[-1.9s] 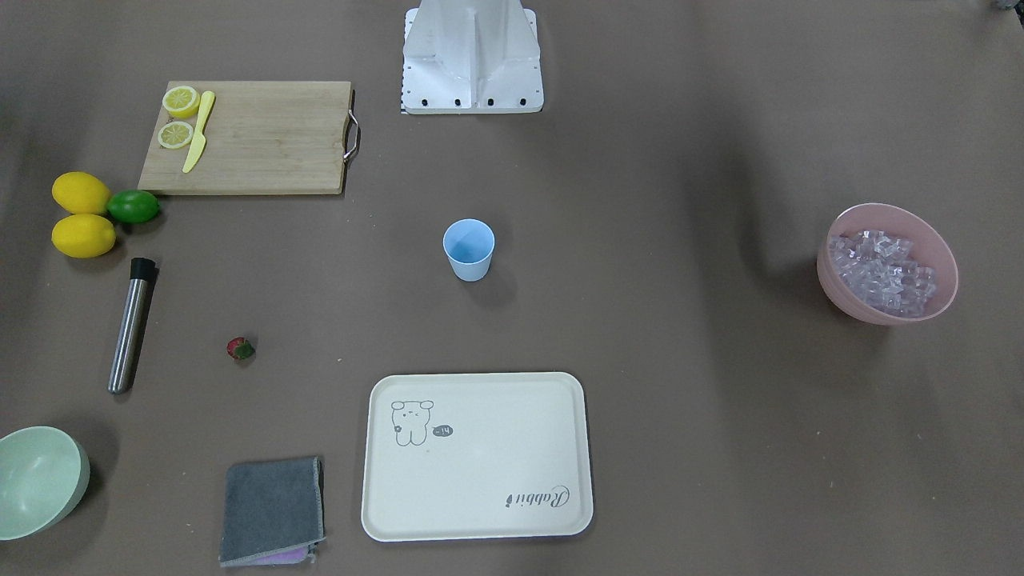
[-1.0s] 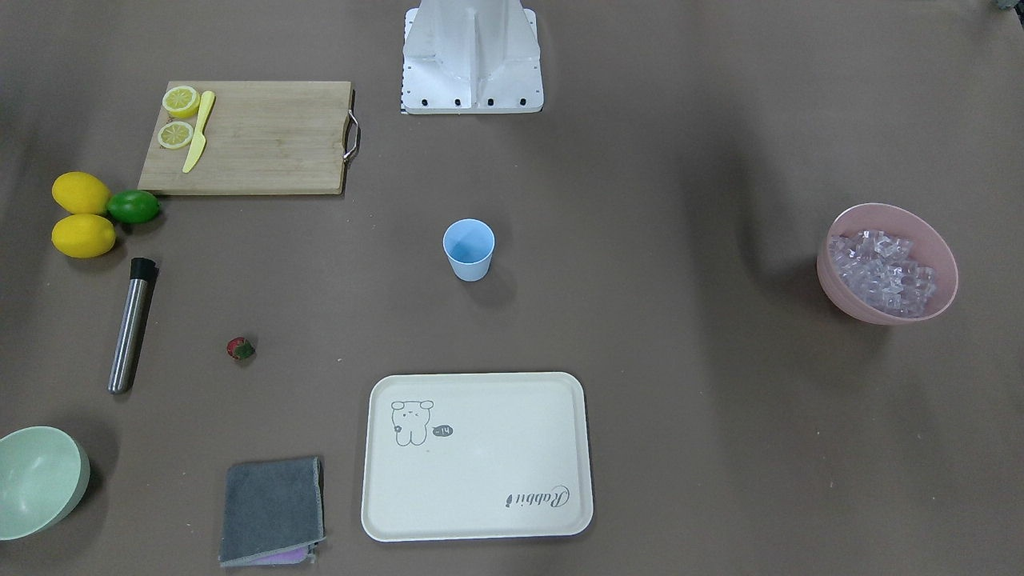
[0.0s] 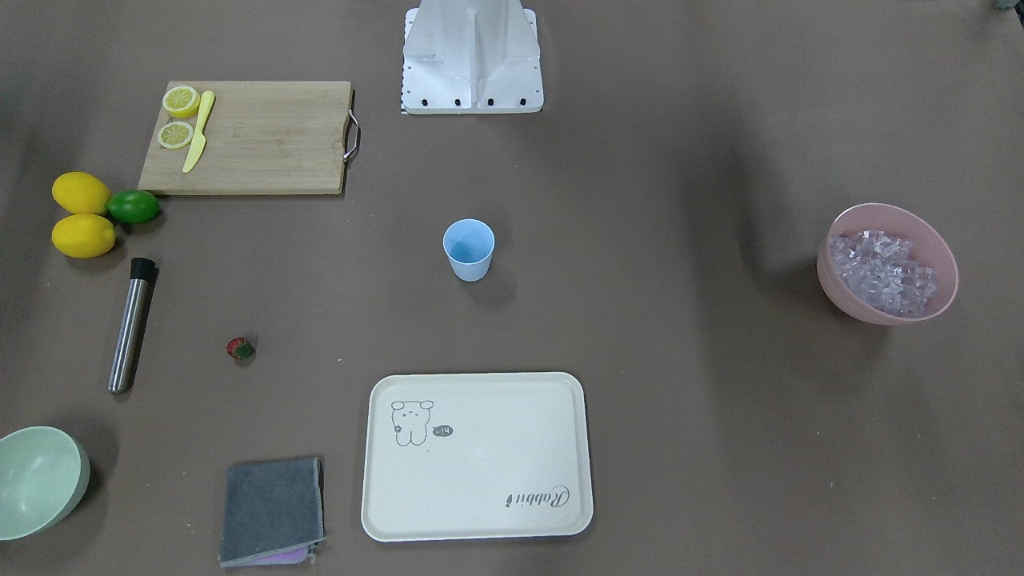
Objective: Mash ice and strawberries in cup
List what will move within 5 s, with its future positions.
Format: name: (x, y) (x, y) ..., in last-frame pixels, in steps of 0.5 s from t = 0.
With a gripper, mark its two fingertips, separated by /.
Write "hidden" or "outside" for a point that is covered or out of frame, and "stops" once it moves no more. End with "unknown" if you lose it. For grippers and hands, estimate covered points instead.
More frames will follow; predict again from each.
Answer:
robot's left gripper: outside outside outside outside outside outside/(992, 195) (993, 239)/(935, 211) (957, 250)/(912, 225) (945, 250)/(907, 227) (947, 255)/(909, 232) (940, 255)/(908, 236)

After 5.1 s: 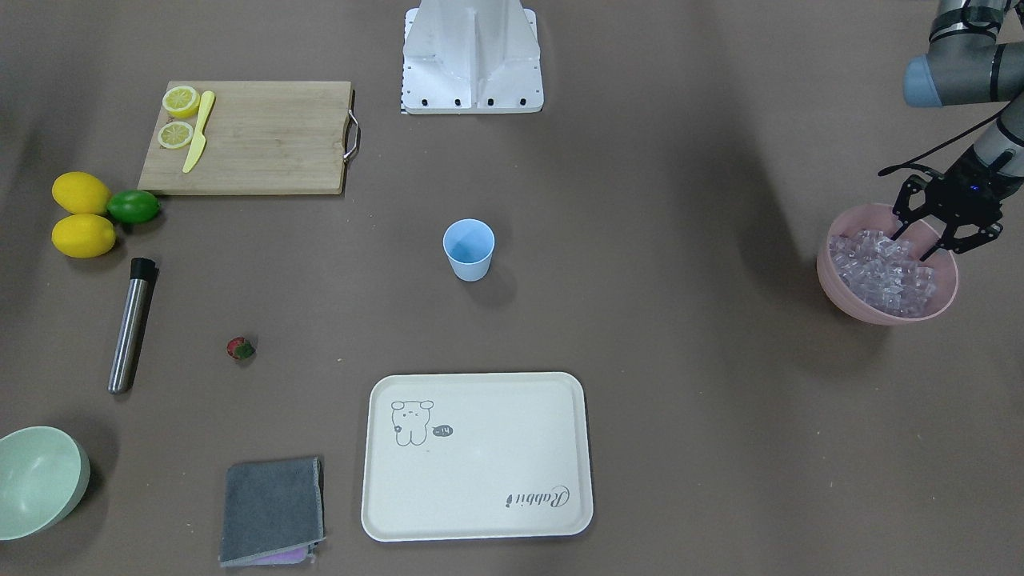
clear ice cube: (901, 250) (902, 247) (887, 241) (867, 237) (794, 232) (652, 225) (544, 219) hidden hidden hidden hidden
robot's left gripper: (938, 255)/(908, 237) (924, 251)/(910, 242) (924, 239)/(910, 229) (901, 235)/(886, 225) (790, 232)/(776, 226) (652, 232)/(638, 229) (530, 217)/(515, 215) (484, 223)/(469, 222) (494, 231)/(462, 227) (595, 239)/(537, 234) (789, 250)/(731, 247)

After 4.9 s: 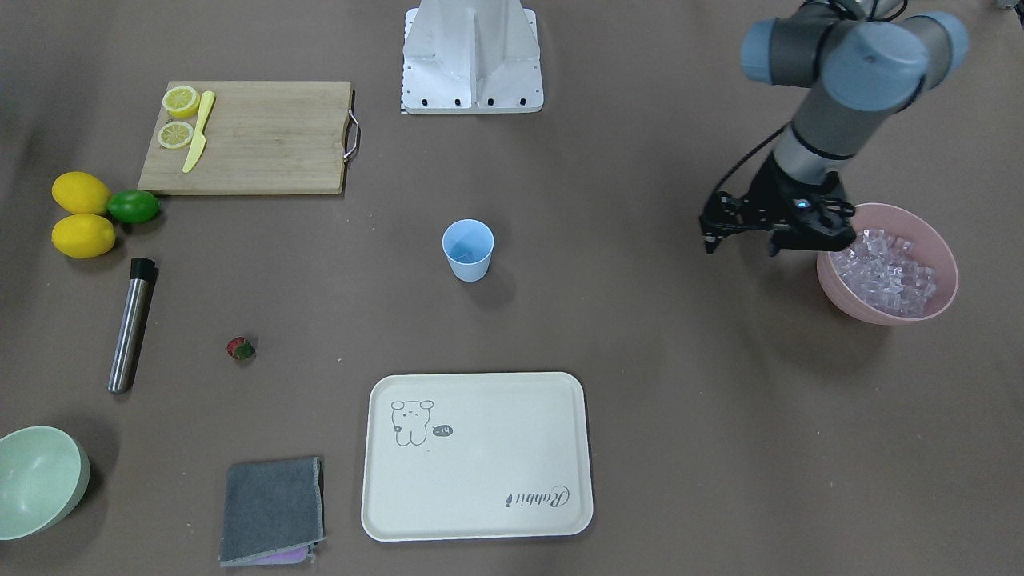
clear ice cube: (878, 245) (878, 245) (878, 245) (878, 245) (878, 245) (882, 244) (888, 242) (840, 240) (716, 236) (592, 233) (517, 230)
robot's left gripper: (766, 250)/(708, 248) (882, 235)/(824, 237) (921, 229)/(869, 235) (928, 237)/(878, 242) (922, 239)/(877, 244) (913, 242)/(876, 246) (900, 245)/(886, 246) (917, 229)/(902, 229) (794, 229)/(780, 228) (594, 236)/(580, 235) (507, 231)/(493, 230)

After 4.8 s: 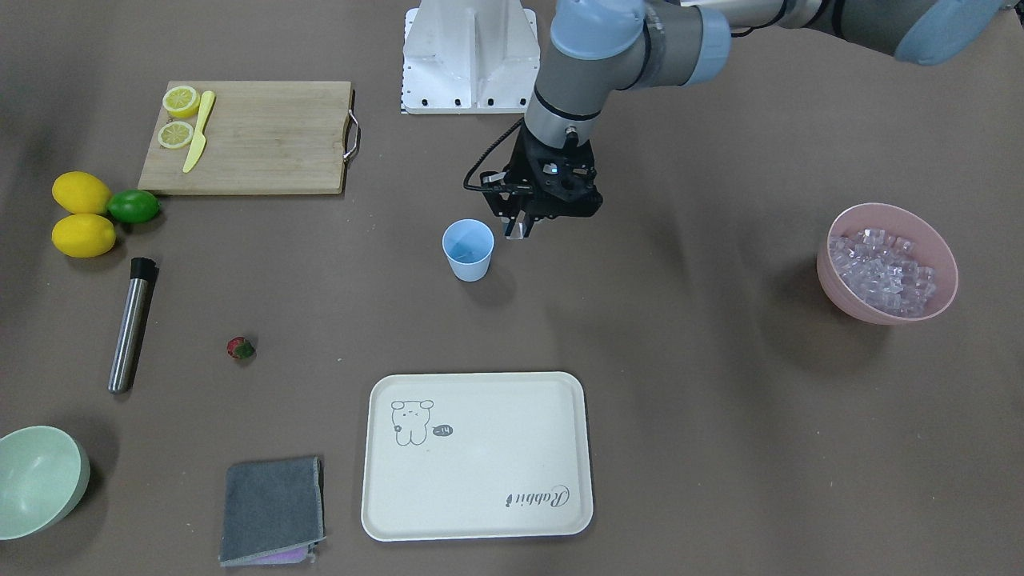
robot's left gripper: (531, 234)/(517, 233) (489, 228)/(475, 227) (508, 228)/(465, 225) (659, 253)/(602, 247) (843, 259)/(786, 255) (931, 233)/(878, 235) (940, 223)/(890, 229) (932, 226)/(885, 232) (914, 230)/(872, 235) (896, 235)/(879, 237) (887, 232)/(874, 233)

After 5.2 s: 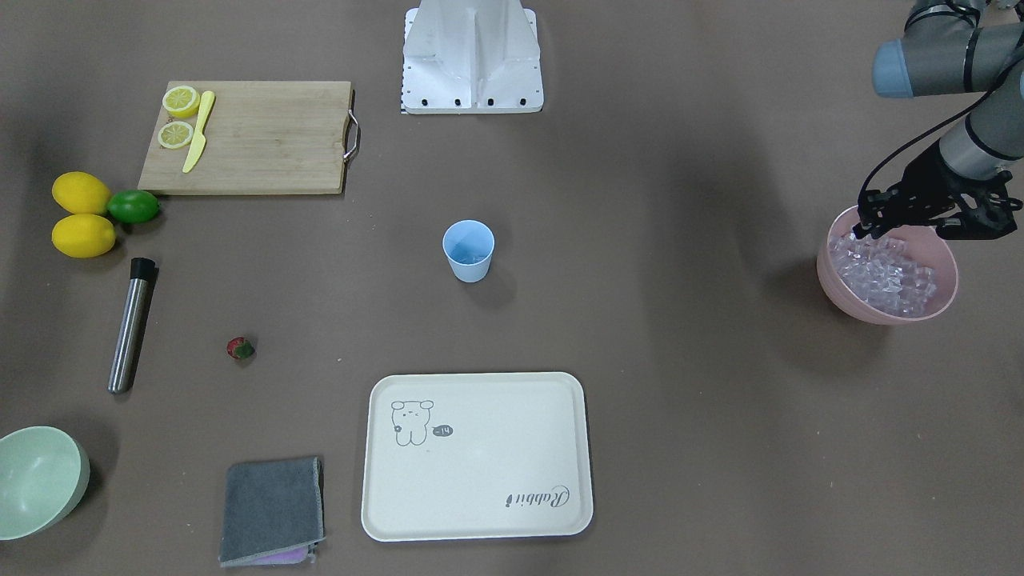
clear ice cube: (866, 238) (740, 239) (614, 240) (524, 235) (474, 229) (470, 241) (467, 247) stops
red strawberry: (240, 347) (240, 347) (240, 347) (240, 347) (240, 347) (240, 347) (243, 348) (248, 348) (253, 349) (307, 320) (375, 282)
robot's left gripper: (882, 232)/(869, 232) (815, 247)/(802, 246) (642, 243)/(628, 242) (526, 232)/(512, 232) (484, 229)/(470, 229) (480, 233)/(466, 233) (492, 229)/(449, 229) (500, 225)/(442, 224) (565, 241)/(507, 238) (725, 261)/(666, 253) (884, 268)/(821, 258)
robot's right gripper: outside outside (67, 254)/(6, 283) (110, 264)/(48, 294) (160, 286)/(99, 316) (222, 317)/(165, 343) (259, 327)/(204, 348) (259, 338)/(226, 350) (262, 345)/(242, 352) (297, 328)/(277, 336) (382, 277)/(362, 284)

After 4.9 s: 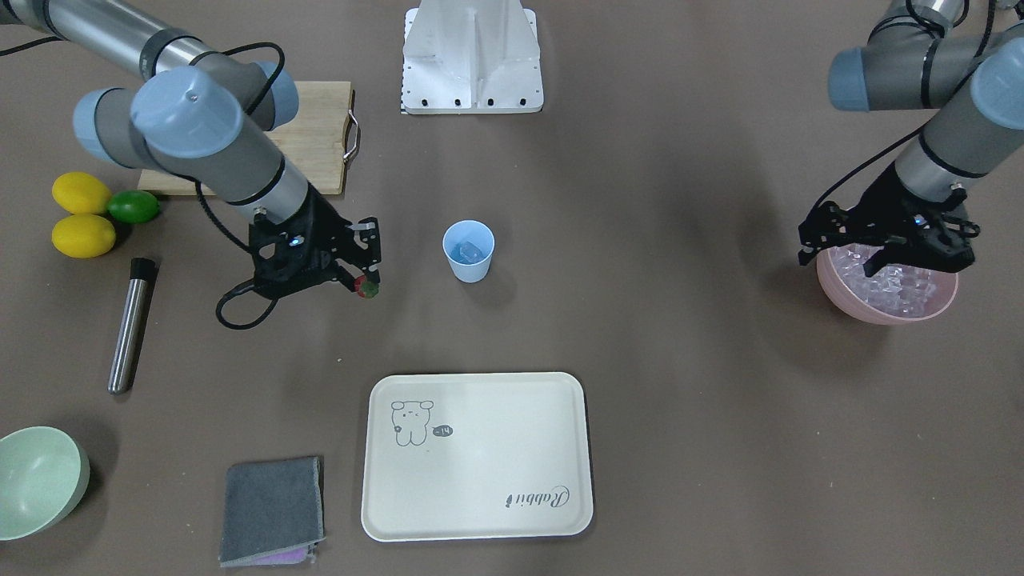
red strawberry: (366, 286) (434, 250) (466, 233) (469, 236) (467, 247) (466, 258) stops
steel muddler with black tip: (131, 325) (131, 325) (131, 325) (131, 325) (131, 325) (131, 325) (131, 325) (131, 325) (129, 325) (132, 321) (160, 305)
robot's left gripper: (870, 269)/(808, 258) (957, 266)/(892, 259) (1022, 264)/(955, 258) outside/(984, 246) outside/(1001, 231) outside/(1004, 219) outside/(1008, 216) stops
robot's right gripper: (370, 284)/(351, 292) (451, 239)/(432, 246) (479, 225)/(461, 232) (481, 231)/(460, 237) (474, 231)/(418, 246) (350, 258)/(287, 268) (195, 293)/(130, 298) (146, 323)/(82, 324) (141, 347)/(90, 349) (140, 356)/(109, 357) (145, 355)/(127, 357)

